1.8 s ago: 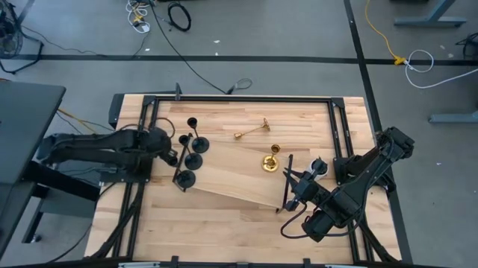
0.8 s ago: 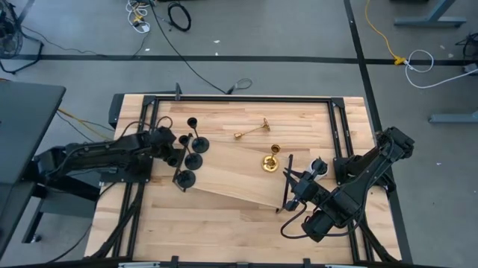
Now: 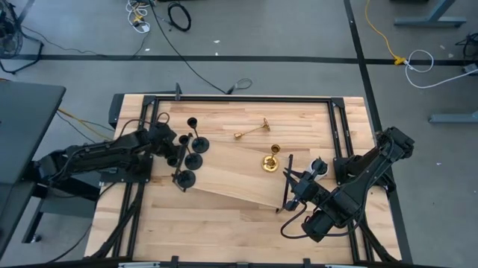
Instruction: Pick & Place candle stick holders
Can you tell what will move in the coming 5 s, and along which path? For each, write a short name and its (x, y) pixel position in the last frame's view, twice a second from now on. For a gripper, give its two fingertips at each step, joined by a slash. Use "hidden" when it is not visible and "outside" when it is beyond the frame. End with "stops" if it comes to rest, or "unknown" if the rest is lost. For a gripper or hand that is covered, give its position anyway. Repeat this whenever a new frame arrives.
gold candlestick holder: hidden (173, 160) (171, 159) (170, 156) (163, 147) (147, 128) (138, 111) (152, 105) (176, 126) (196, 146) (213, 162)
robot's left gripper: (185, 156)/(188, 156) (184, 157)/(187, 158) (186, 158)/(187, 158) (186, 158)/(186, 158) (177, 150)/(177, 150) (156, 120)/(156, 120) (145, 107)/(145, 107) (157, 106)/(157, 106) (185, 121)/(185, 121) (210, 153)/(210, 153) (224, 165)/(224, 165)
robot's right gripper: (283, 171)/(284, 168) (283, 171)/(284, 168) (283, 171)/(284, 168) (283, 171)/(284, 168) (283, 171)/(284, 169) (282, 171)/(284, 169) (276, 178)/(278, 175) (268, 182)/(269, 179) (261, 168)/(262, 165) (245, 172)/(246, 169) (237, 177)/(238, 170)

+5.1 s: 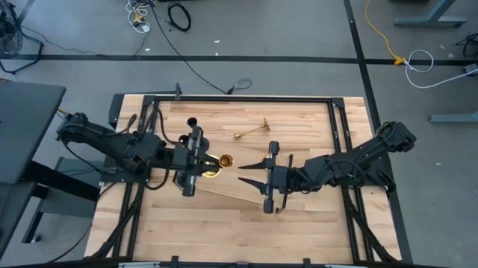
gold candlestick holder: (217, 165) (225, 169) (228, 168) (227, 168) (230, 162) (241, 164) (255, 169) (268, 173) stops
robot's left gripper: (225, 165)/(225, 165) (235, 170)/(235, 170) (236, 170)/(236, 171) (236, 170)/(236, 171) (233, 159)/(233, 168) (221, 154)/(220, 166) stops
robot's right gripper: (237, 177)/(238, 168) (233, 172)/(235, 157) (226, 168)/(227, 157) (226, 167)/(226, 166) (228, 162)/(228, 162) (238, 160)/(238, 160) (256, 160)/(256, 160) (273, 165)/(273, 165) (272, 168)/(272, 168) (268, 167)/(268, 167) (268, 167)/(269, 167)

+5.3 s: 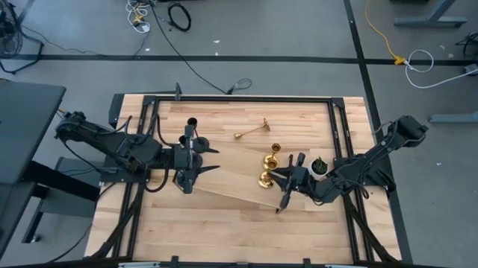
robot's right gripper: (266, 172)/(268, 169) (267, 171)/(270, 166) (278, 174)/(282, 165) (297, 158)/(300, 153) (307, 136)/(311, 133) (304, 115)/(308, 112) (285, 116)/(288, 112) (265, 117)/(267, 112) (258, 123)/(259, 118) (255, 130)/(256, 125) (253, 133)/(254, 128)

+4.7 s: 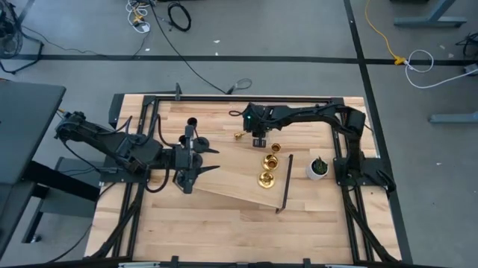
gold candlestick holder: (254, 130) (254, 130) (254, 130) (254, 130) (254, 128) (254, 126) (254, 124) (261, 121) (273, 116) (287, 131) (295, 169)
robot's right gripper: (254, 132)/(254, 127) (252, 133)/(253, 128) (251, 134)/(251, 129) (248, 135)/(249, 130) (249, 136)/(249, 131) (249, 133)/(250, 133) (250, 132)/(250, 131) (247, 115)/(247, 114) (260, 102)/(260, 102) (276, 122)/(276, 122) (288, 170)/(288, 170)

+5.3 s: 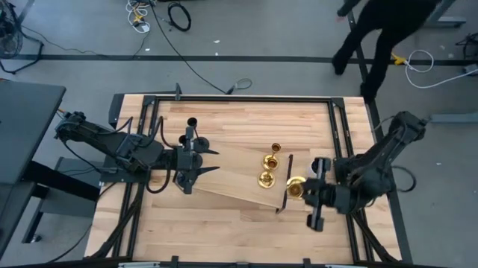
gold candlestick holder: (297, 188) (279, 208) (273, 205) (270, 203) (268, 201) (266, 197) stops
robot's right gripper: (288, 188)/(288, 188) (270, 209)/(270, 209) (264, 204)/(264, 204) (259, 198)/(259, 197) (260, 198)/(260, 198) (256, 192)/(256, 192) (257, 191)/(257, 191) (257, 191)/(257, 190) (257, 191)/(257, 189) (257, 187)/(258, 185) (258, 192)/(258, 189)

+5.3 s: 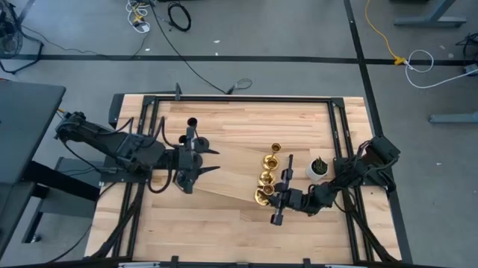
robot's left gripper: (221, 154)/(221, 166) (221, 154)/(221, 166) (221, 155)/(220, 166) (221, 155)/(220, 166) (221, 154)/(220, 166) (207, 126)/(211, 137) (182, 130)/(182, 142) (162, 125)/(162, 136) (154, 125)/(154, 134) (167, 135)/(168, 144) (179, 147)/(179, 156)
robot's right gripper: (257, 190)/(258, 187) (256, 191)/(257, 188) (256, 190)/(259, 180) (261, 192)/(267, 178) (276, 193)/(283, 179) (296, 190)/(303, 175) (306, 173)/(312, 159) (319, 154)/(325, 139) (325, 144)/(329, 132) (326, 141)/(329, 130) (322, 151)/(324, 140)

